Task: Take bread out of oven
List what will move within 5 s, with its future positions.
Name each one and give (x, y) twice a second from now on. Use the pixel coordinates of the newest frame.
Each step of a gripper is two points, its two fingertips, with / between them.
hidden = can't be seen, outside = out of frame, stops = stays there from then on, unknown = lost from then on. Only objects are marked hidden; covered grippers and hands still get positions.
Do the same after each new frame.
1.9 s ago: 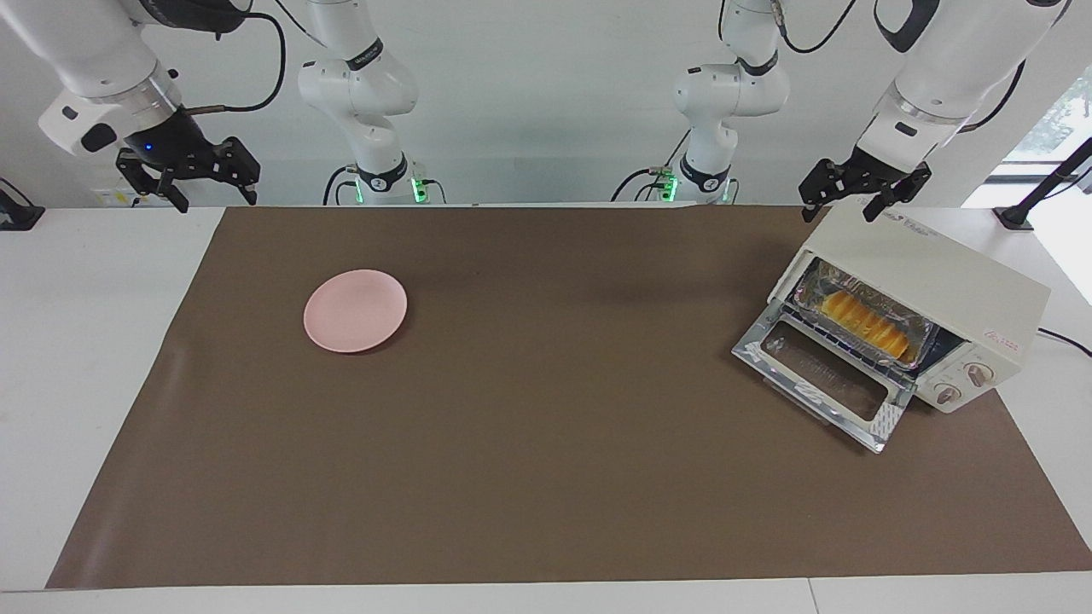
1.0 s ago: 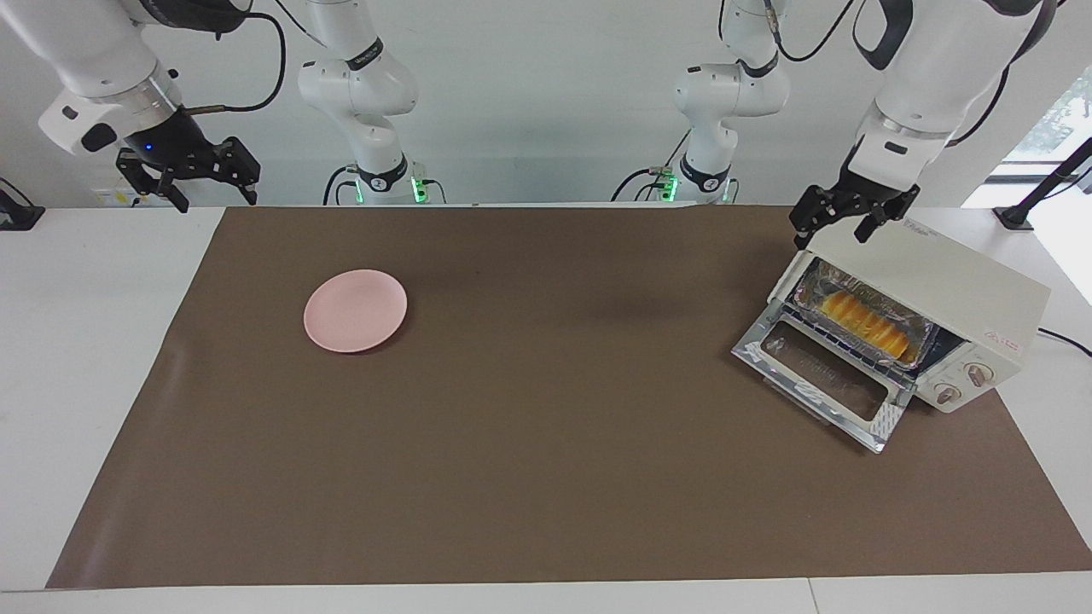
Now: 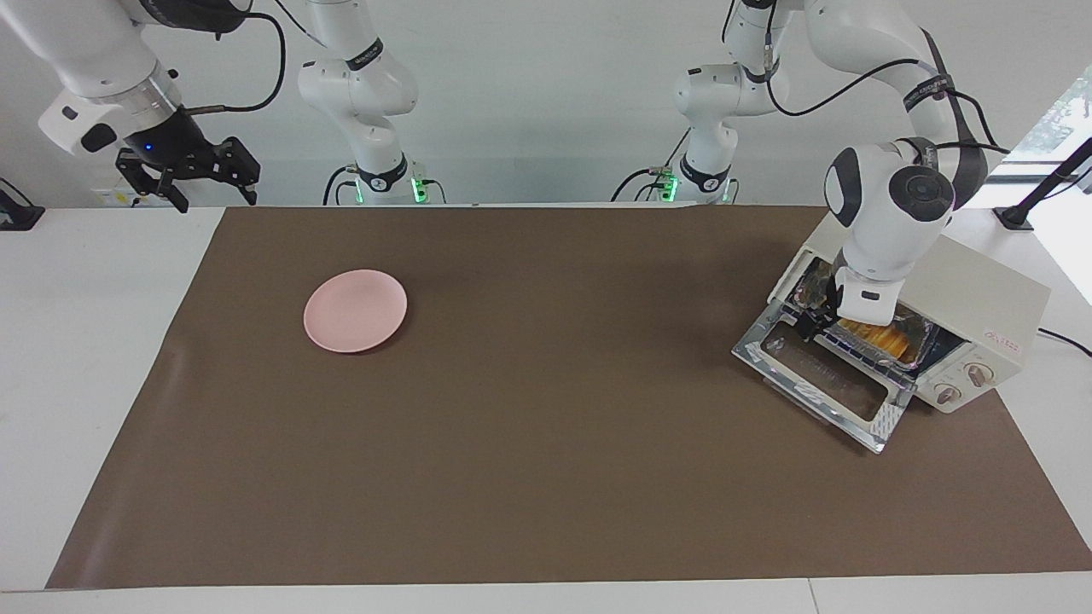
foil tray: (863, 319) (863, 319) (841, 332) (757, 367) (588, 363) (575, 371) stops
yellow ridged bread loaf: (865, 324) (865, 324) (842, 339) (745, 377) (577, 375) (568, 382) stops
robot's left gripper: (809, 340)/(851, 319) (794, 340)/(830, 317) (797, 332)/(802, 329) (686, 341)/(688, 340) (542, 333)/(544, 334) (537, 342)/(551, 342) (628, 334)/(682, 324) (812, 279)/(862, 259) (834, 213)/(894, 210) (837, 217)/(896, 213) (823, 227)/(881, 224)
robot's right gripper: (186, 207)/(250, 201) (186, 207)/(250, 201) (186, 207)/(250, 201) (186, 207)/(250, 201) (186, 207)/(249, 201) (185, 207)/(249, 200) (194, 204)/(257, 199) (280, 238)/(340, 239) (407, 300)/(460, 308) (489, 347)/(536, 360) (504, 369)/(550, 381)

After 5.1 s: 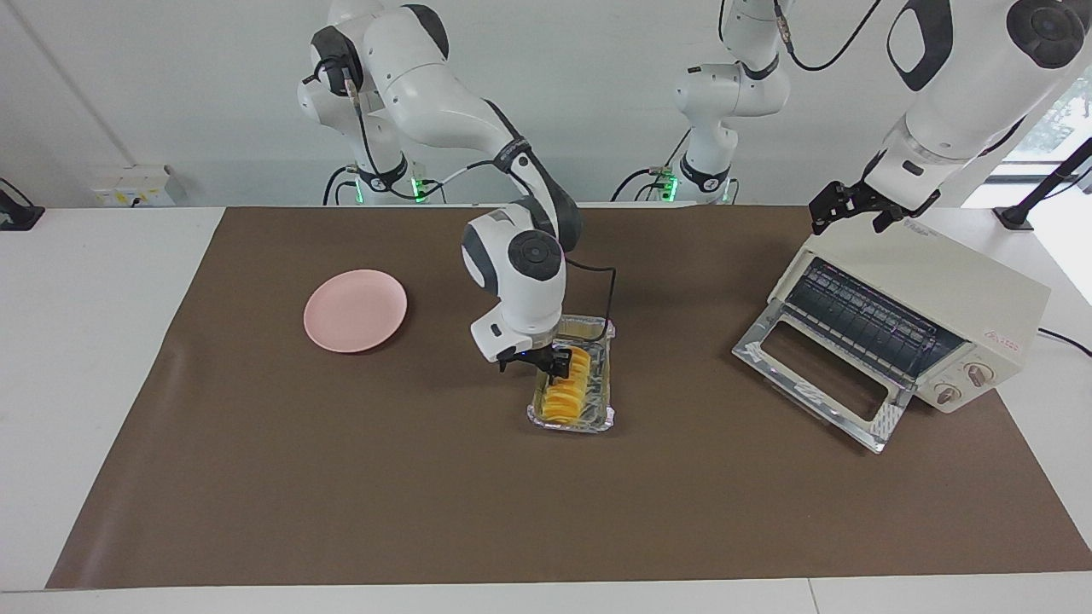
foil tray: (573, 373) (567, 375) (561, 377) (481, 400) (386, 417) (359, 429) stops
yellow ridged bread loaf: (567, 384) (562, 385) (553, 387) (471, 412) (380, 429) (354, 441) stops
robot's right gripper: (504, 370)/(549, 382) (519, 376)/(536, 381) (527, 381)/(527, 381) (445, 400)/(446, 400) (341, 426)/(341, 426) (316, 441)/(316, 441) (316, 442)/(322, 441) (290, 421)/(339, 415) (310, 428)/(365, 420) (337, 437)/(389, 428) (352, 438)/(369, 435)

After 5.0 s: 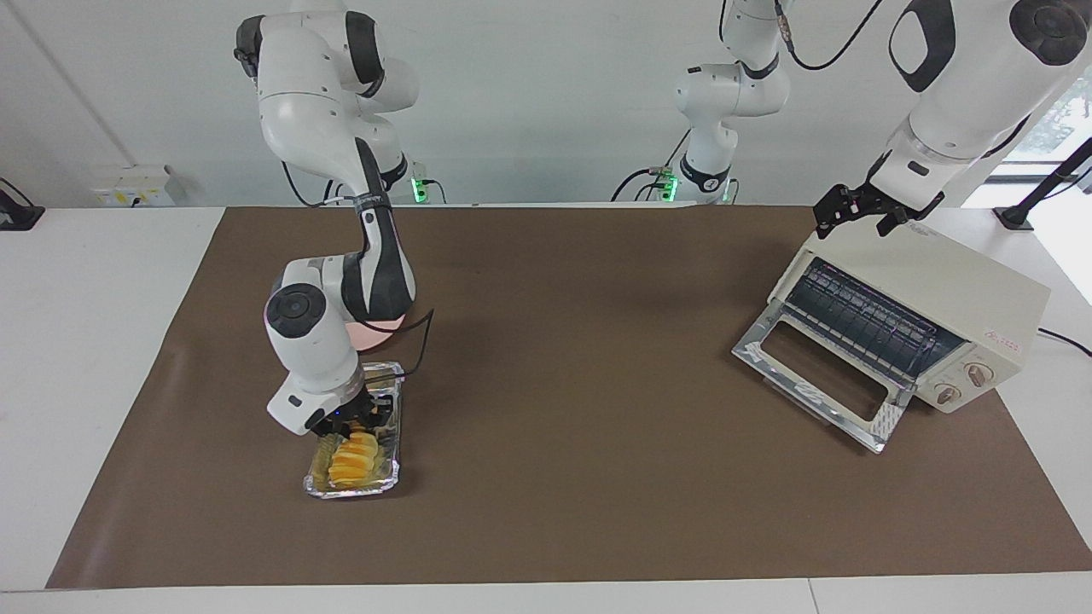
yellow ridged bread loaf: (355, 447) (349, 436) (328, 396) (337, 329) (356, 316) (365, 319) stops
robot's right gripper: (351, 438)/(371, 435) (350, 427)/(357, 425) (330, 383)/(338, 382) (340, 315)/(347, 314) (363, 310)/(369, 309) (366, 314)/(378, 313) (340, 307)/(386, 302) (256, 260)/(313, 256) (198, 180)/(262, 171) (189, 175)/(254, 166) (192, 204)/(256, 196)

